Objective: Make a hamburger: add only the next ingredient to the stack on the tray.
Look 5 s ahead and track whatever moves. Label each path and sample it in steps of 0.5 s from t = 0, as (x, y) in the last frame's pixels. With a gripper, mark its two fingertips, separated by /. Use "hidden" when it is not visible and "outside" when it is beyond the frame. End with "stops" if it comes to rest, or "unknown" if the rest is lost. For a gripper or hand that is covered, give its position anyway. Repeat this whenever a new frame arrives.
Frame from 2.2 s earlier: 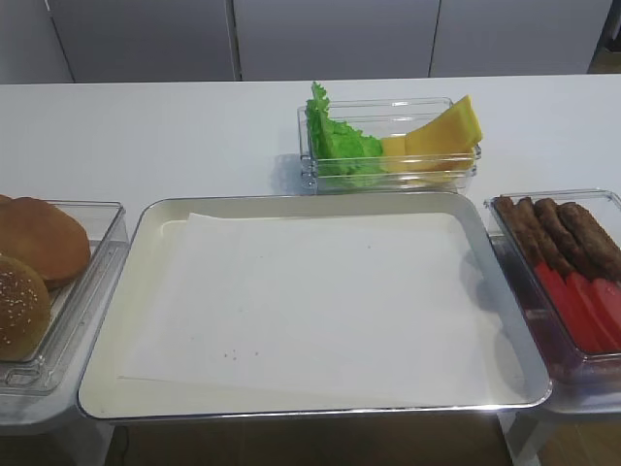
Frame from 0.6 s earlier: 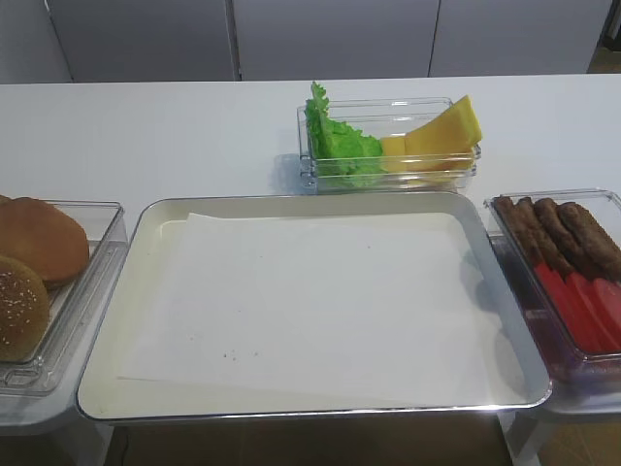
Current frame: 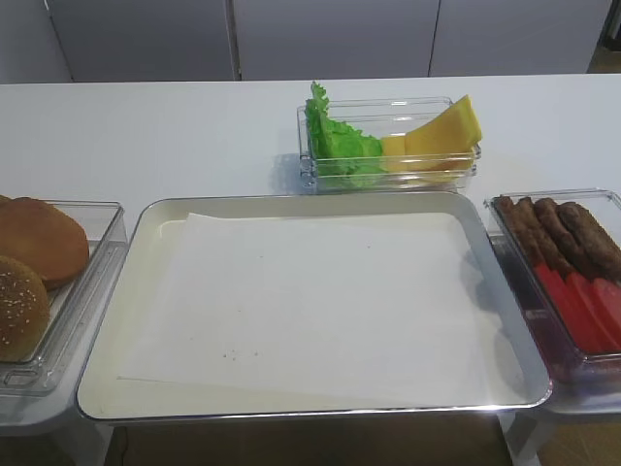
bottom bun half: (39, 241) (39, 241) (39, 241) (39, 241) (39, 241) (38, 241) (34, 241) hidden hidden hidden (211, 205)

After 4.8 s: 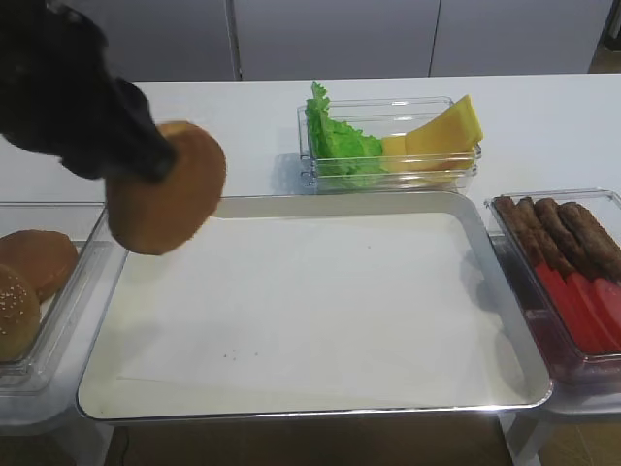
bottom bun half: (166, 188) (278, 229) hidden hidden hidden hidden hidden hidden (329, 299) stops
black robot gripper: (167, 171)/(153, 161) (284, 231)/(267, 212) (330, 264)/(315, 243) (354, 301)/(345, 277) (359, 306)/(349, 279) (364, 310)/(353, 282) (369, 312)/(354, 281) (375, 309)/(352, 277) (380, 307)/(349, 272) outside outside

